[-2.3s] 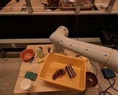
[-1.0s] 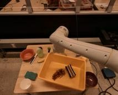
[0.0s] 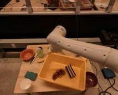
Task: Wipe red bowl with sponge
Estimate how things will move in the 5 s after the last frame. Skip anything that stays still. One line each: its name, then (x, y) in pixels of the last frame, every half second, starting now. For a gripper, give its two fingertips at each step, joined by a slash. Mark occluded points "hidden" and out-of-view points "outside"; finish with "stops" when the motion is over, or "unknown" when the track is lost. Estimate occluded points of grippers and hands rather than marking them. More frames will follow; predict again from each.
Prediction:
robot's right gripper: (63, 54)/(49, 54) (50, 52)/(36, 55) (49, 51)/(34, 55) (42, 53)/(30, 60) (42, 54)/(29, 60) (35, 56)/(25, 65) (34, 62)/(25, 72) (35, 67)/(27, 78) (35, 68)/(27, 80) (35, 70)/(27, 81) (34, 71)/(28, 79)

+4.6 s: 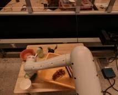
green sponge: (31, 76) (32, 75) (32, 74) (32, 74) (32, 74) (32, 74) (32, 74) (33, 74) (34, 74) (35, 73) (36, 70)
robot's right gripper: (34, 70)/(27, 80) (34, 70)/(28, 78) (34, 66)/(29, 71) (36, 58)/(29, 62) (38, 57)/(26, 64) (36, 65)/(26, 75) (35, 68)/(25, 78) (37, 69)/(27, 78) (34, 72)/(31, 75) (33, 73)/(32, 74) (34, 70)/(32, 72)

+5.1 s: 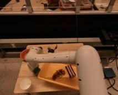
green sponge: (36, 70) (35, 60) (33, 51) (34, 50) (36, 50) (36, 49) (34, 48) (31, 49) (28, 51) stops
robot's right gripper: (34, 68)/(32, 70) (33, 59)/(31, 61) (32, 48)/(29, 49) (32, 49)/(30, 49) (36, 48)/(34, 47) (37, 47)/(35, 47) (34, 47)/(32, 46) (31, 48)/(29, 47) (30, 51)/(28, 50) (29, 50)/(27, 49) (29, 50)/(27, 49)

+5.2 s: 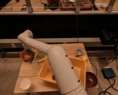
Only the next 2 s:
green sponge: (29, 52) (30, 53) (30, 52) (28, 51) (25, 53)
robot's right gripper: (30, 50)/(28, 50) (31, 51)/(29, 50) (31, 50)/(29, 49) (28, 49)/(26, 49) (24, 52)/(22, 51)

